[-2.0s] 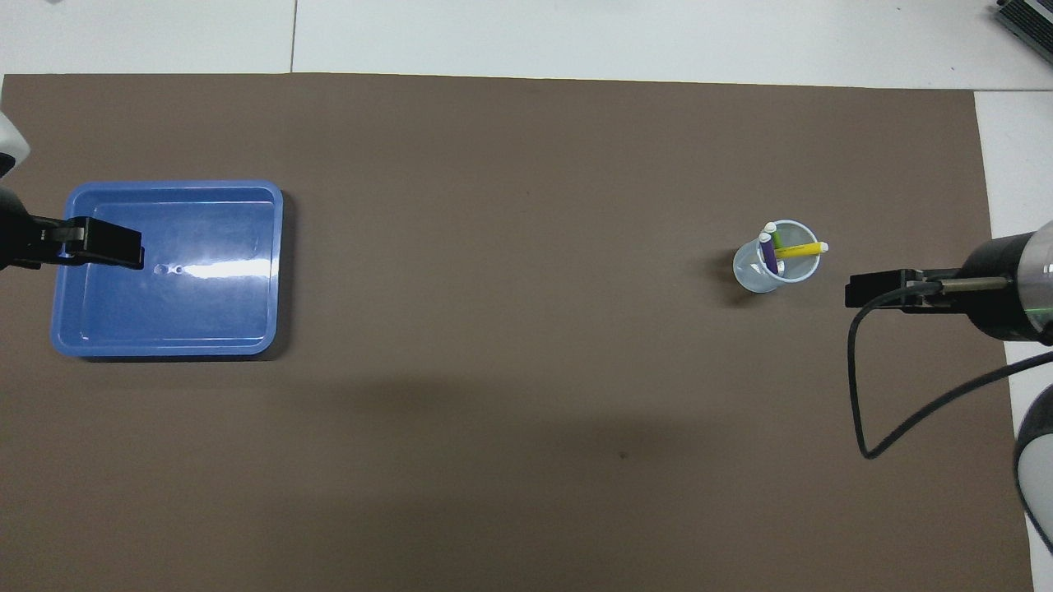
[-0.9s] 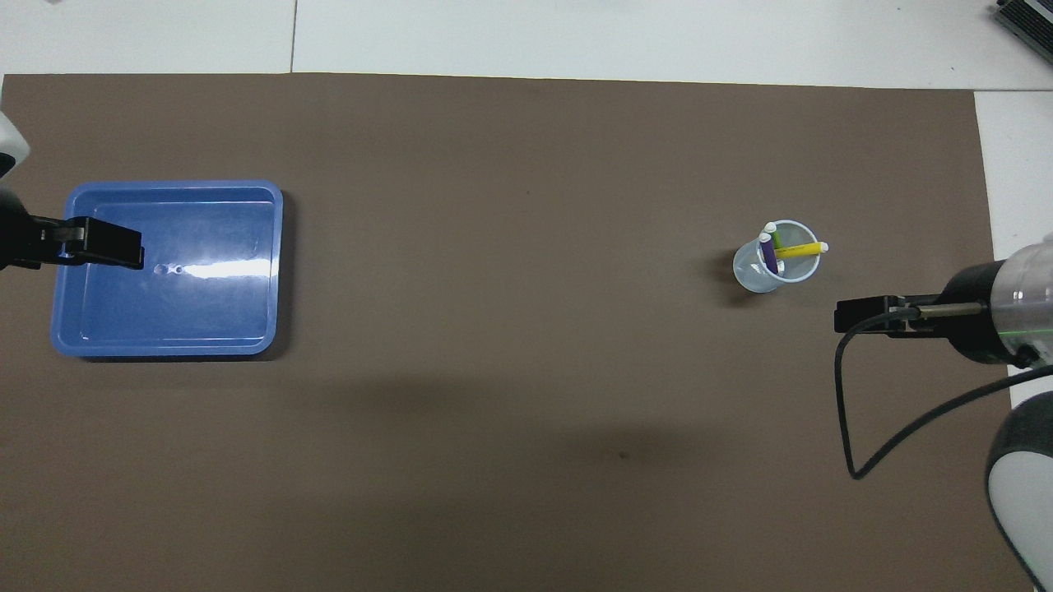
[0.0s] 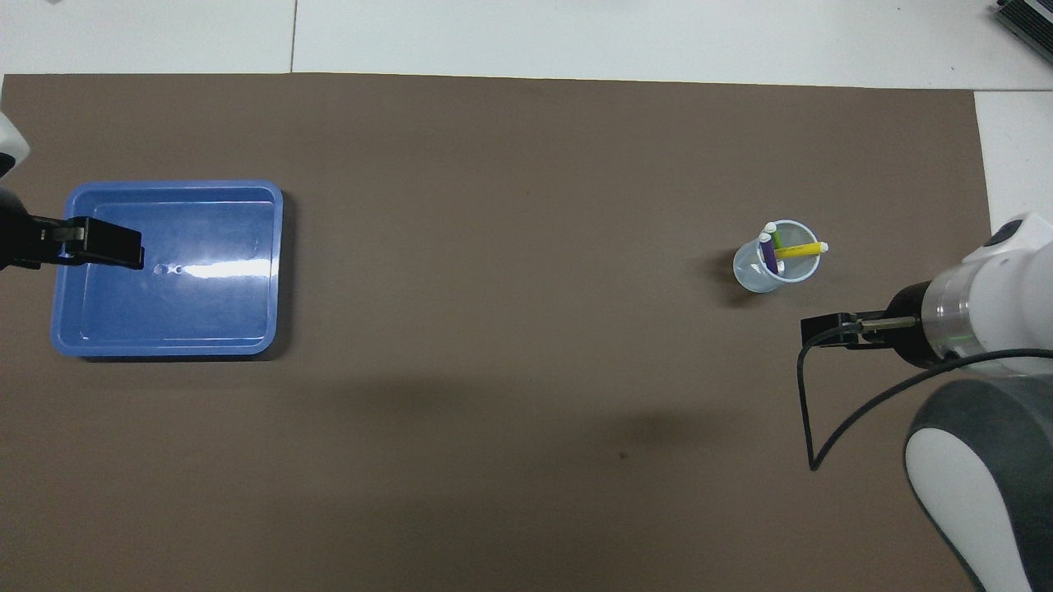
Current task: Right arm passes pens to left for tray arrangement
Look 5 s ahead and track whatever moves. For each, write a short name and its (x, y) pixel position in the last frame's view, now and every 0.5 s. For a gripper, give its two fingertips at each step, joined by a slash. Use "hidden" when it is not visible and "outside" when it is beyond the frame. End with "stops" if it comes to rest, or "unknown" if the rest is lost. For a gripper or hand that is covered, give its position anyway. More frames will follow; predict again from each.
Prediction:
robot's right gripper: (888, 337)/(809, 337) (875, 317)/(799, 311) (884, 287)/(812, 279) (868, 252)/(816, 253) (865, 236)/(829, 230) (854, 233)/(823, 227) (837, 233)/(811, 225) (830, 237)/(807, 230) (828, 243)/(805, 236) (821, 250)/(803, 244) (817, 247)/(807, 245)

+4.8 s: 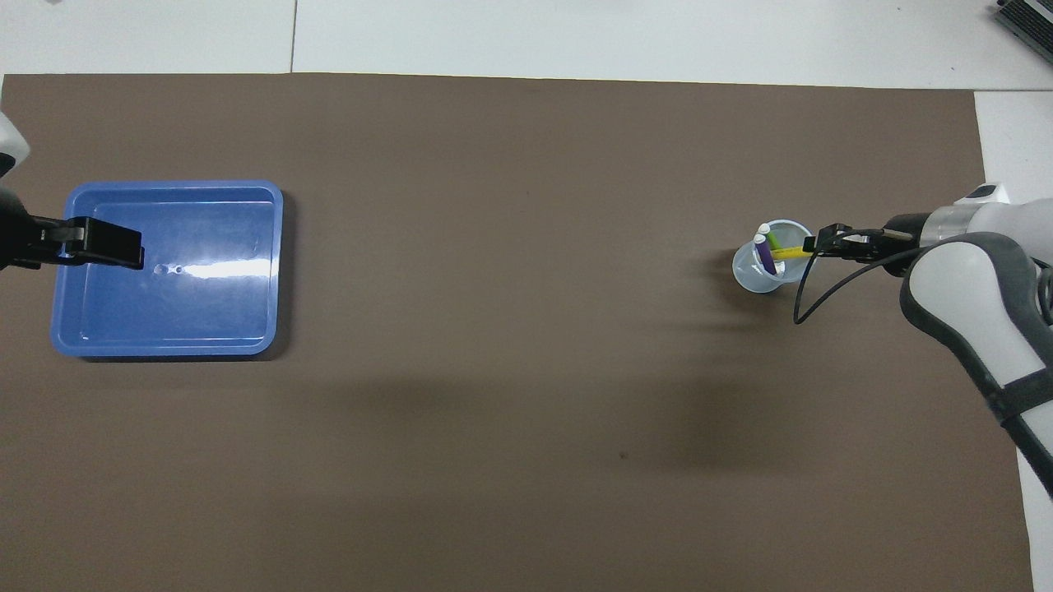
yellow pen: (786, 253) (789, 253) (800, 247) (832, 231) (773, 234) (691, 243) (612, 252) (532, 233) (452, 201) (406, 168) (391, 159)
robot's left gripper: (132, 256)/(35, 257) (132, 256)/(35, 257) (132, 256)/(35, 257) (132, 256)/(35, 257) (132, 256)/(35, 257) (132, 256)/(35, 257) (132, 256)/(35, 257) (132, 256)/(35, 257) (132, 256)/(35, 257) (117, 255)/(20, 254) (169, 287)/(116, 305)
robot's right gripper: (818, 249)/(806, 245) (817, 248)/(806, 245) (837, 235)/(826, 233) (887, 217)/(875, 214) (836, 216)/(823, 211) (721, 233)/(708, 225) (646, 243)/(632, 234) (573, 224)/(559, 214) (504, 202)/(492, 188) (460, 175)/(454, 155) (439, 172)/(434, 151)

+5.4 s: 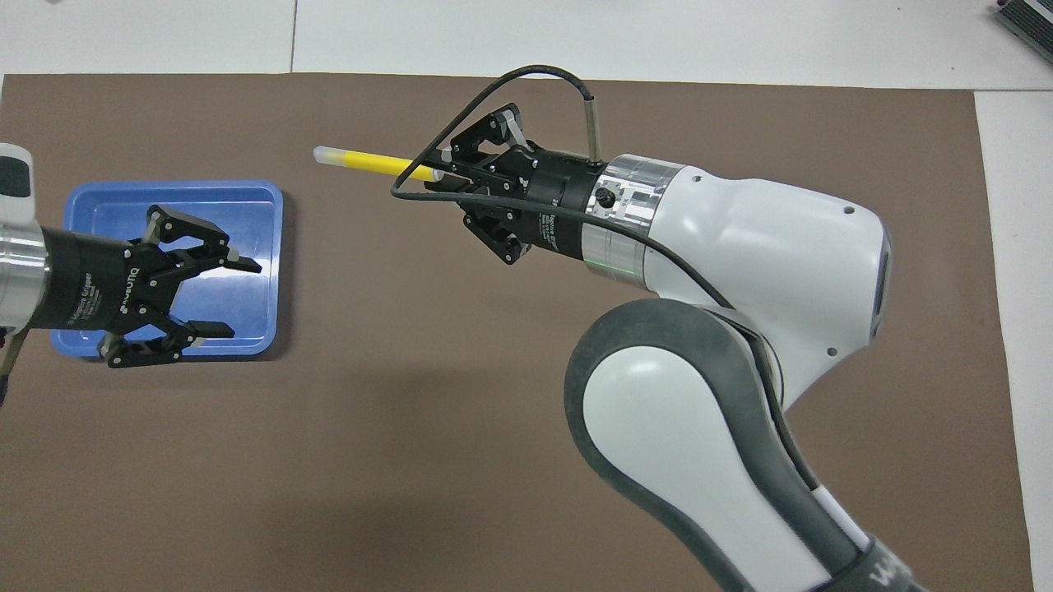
yellow pen: (382, 164) (352, 183) (323, 216) (344, 230) (364, 237) (366, 236) (357, 236) (357, 230) (354, 234) (329, 226) (301, 256)
robot's left gripper: (251, 265)/(226, 326) (256, 183)/(270, 254) (282, 159)/(305, 228) (301, 158)/(325, 225) (304, 185)/(314, 247) (340, 193)/(348, 249) (342, 193)/(351, 241) (354, 217)/(357, 234) (348, 221)/(351, 237) (308, 212)/(311, 228) (290, 234)/(290, 249)
robot's right gripper: (429, 180)/(425, 161) (399, 201)/(395, 183) (371, 229)/(365, 212) (385, 247)/(374, 235) (400, 239)/(387, 229) (395, 245)/(382, 236) (388, 250)/(374, 241) (391, 245)/(377, 235) (388, 247)/(374, 238) (396, 254)/(366, 232) (445, 258)/(381, 209)

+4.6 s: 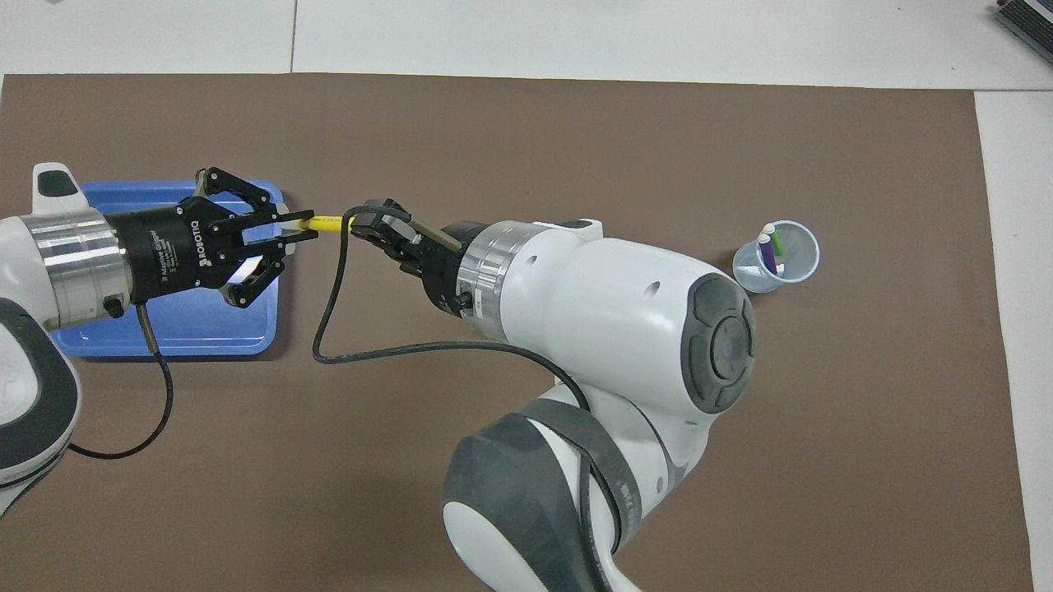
yellow pen: (321, 224) (295, 267) (221, 295) (163, 307) (159, 284) (158, 264) (143, 267) (134, 273) stops
robot's left gripper: (306, 212)/(309, 228) (283, 245)/(282, 259) (203, 291)/(195, 297) (151, 288)/(140, 291) (163, 266)/(151, 267) (162, 237)/(151, 238) (145, 248)/(134, 249) (133, 248)/(122, 249) (136, 253)/(125, 254) (144, 254)/(119, 256) (158, 243)/(98, 245)
robot's right gripper: (403, 259)/(361, 227) (482, 247)/(420, 199) (684, 207)/(624, 174) (746, 225)/(681, 206) (792, 228)/(724, 218) (812, 225)/(745, 215) (798, 232)/(740, 223) (785, 237)/(745, 231) (774, 237)/(754, 234) (773, 237)/(759, 235) (791, 240)/(777, 239)

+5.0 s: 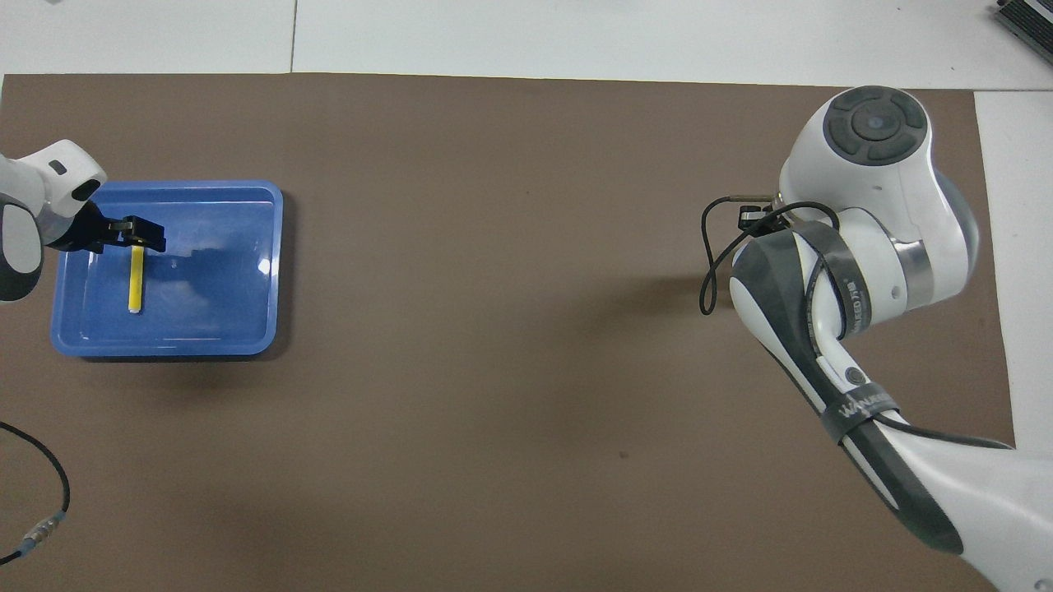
green pen: hidden hidden (791, 224) (763, 208) (688, 182) (593, 164) (510, 164) (472, 175) (439, 193) (429, 198) (420, 204)
robot's left gripper: (157, 244)/(98, 246) (169, 238)/(110, 238) (169, 233)/(110, 235) (192, 248)/(134, 271) (226, 251)/(179, 295) (262, 242)/(225, 300) (303, 222)/(278, 292) (322, 203)/(306, 277) (365, 175)/(360, 253) (419, 164)/(416, 245) (418, 170)/(417, 241)
robot's right gripper: (790, 240)/(775, 239) (810, 237)/(795, 236) (820, 221)/(804, 219) (800, 199)/(783, 195) (693, 173)/(680, 164) (622, 158)/(612, 143) (540, 166)/(533, 148) (504, 185)/(498, 167) (468, 200)/(461, 184) (447, 211)/(440, 196) (445, 212)/(439, 196)

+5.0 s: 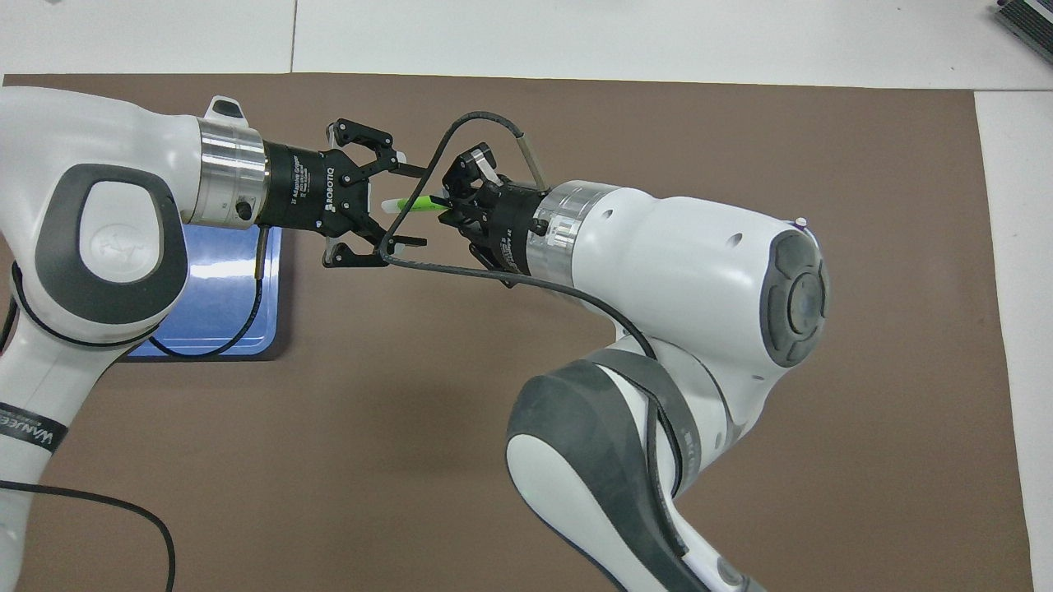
green pen: (420, 204) (420, 204) (421, 206) (401, 243) (372, 278) (303, 291) (231, 280) (168, 263) (160, 250) (166, 254) (177, 268)
robot's left gripper: (419, 172)/(418, 240) (424, 190)/(423, 222) (423, 201)/(422, 216) (407, 207)/(406, 222) (378, 270)/(372, 281) (311, 277)/(302, 284) (242, 267)/(231, 271) (180, 255)/(168, 257) (166, 238)/(155, 239) (175, 245)/(164, 246) (187, 260)/(176, 261)
robot's right gripper: (445, 212)/(439, 196) (445, 212)/(439, 196) (444, 213)/(437, 197) (457, 233)/(433, 176) (557, 237)/(525, 168) (700, 238)/(654, 192) (807, 233)/(753, 208) (819, 241)/(772, 227) (799, 233)/(775, 227) stops

